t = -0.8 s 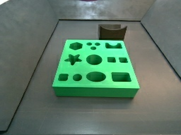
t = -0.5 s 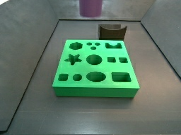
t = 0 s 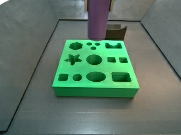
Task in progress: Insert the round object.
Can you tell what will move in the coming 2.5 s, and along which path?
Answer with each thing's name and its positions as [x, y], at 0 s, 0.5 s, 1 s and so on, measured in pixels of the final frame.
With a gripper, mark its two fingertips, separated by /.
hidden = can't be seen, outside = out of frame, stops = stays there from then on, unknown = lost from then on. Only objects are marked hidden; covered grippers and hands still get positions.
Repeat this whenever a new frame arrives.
purple cylinder: [98, 18] [97, 32] [95, 45] [91, 47] [88, 52] [87, 59]
green block with shaped holes: [96, 69] [96, 69] [96, 69] [92, 69] [89, 70] [88, 76]
robot gripper: [87, 11]/[111, 11] [86, 26]/[108, 26] [86, 42]/[106, 41] [82, 46]/[101, 46] [78, 52]/[97, 52] [77, 62]/[97, 62]

